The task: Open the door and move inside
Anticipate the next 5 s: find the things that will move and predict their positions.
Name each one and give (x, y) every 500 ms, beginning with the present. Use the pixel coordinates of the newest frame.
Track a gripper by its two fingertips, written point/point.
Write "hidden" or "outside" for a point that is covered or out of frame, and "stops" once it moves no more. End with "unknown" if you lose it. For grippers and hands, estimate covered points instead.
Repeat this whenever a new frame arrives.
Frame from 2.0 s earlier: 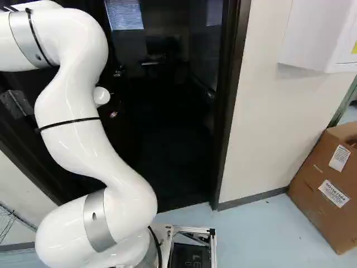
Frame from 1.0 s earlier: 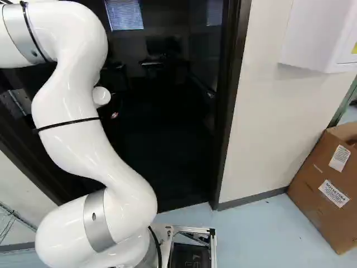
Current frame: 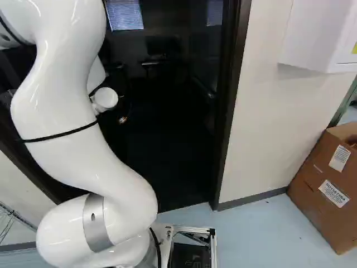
black robot gripper: (101, 85)/(109, 85) (107, 87)/(114, 87) (114, 90)/(122, 90) (123, 93)/(131, 93) (131, 96)/(139, 96) (138, 98)/(147, 98) (143, 99)/(151, 99) (148, 102)/(156, 102) (150, 103)/(159, 103) stops

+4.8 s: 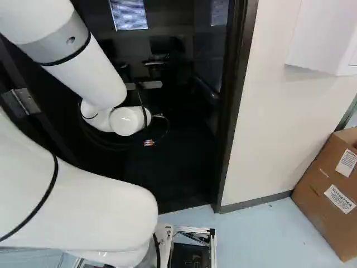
dark brown door: (71, 100) (68, 104) (65, 108) (61, 112) (60, 118) (60, 124) (61, 130) (59, 136) (56, 142) (49, 151) (44, 157)

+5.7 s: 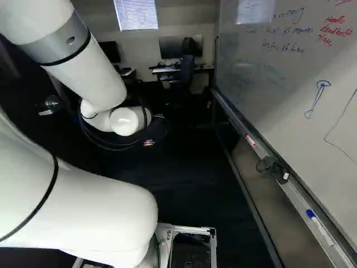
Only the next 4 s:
dark brown door: (37, 166) (29, 181) (23, 204) (21, 229) (20, 245) stops
black robot gripper: (150, 103)/(159, 103) (150, 103)/(159, 103) (150, 103)/(159, 103) (150, 103)/(159, 103) (150, 103)/(159, 103) (151, 103)/(160, 103) (152, 107)/(161, 107) (154, 114)/(163, 114) (156, 120)/(165, 121)

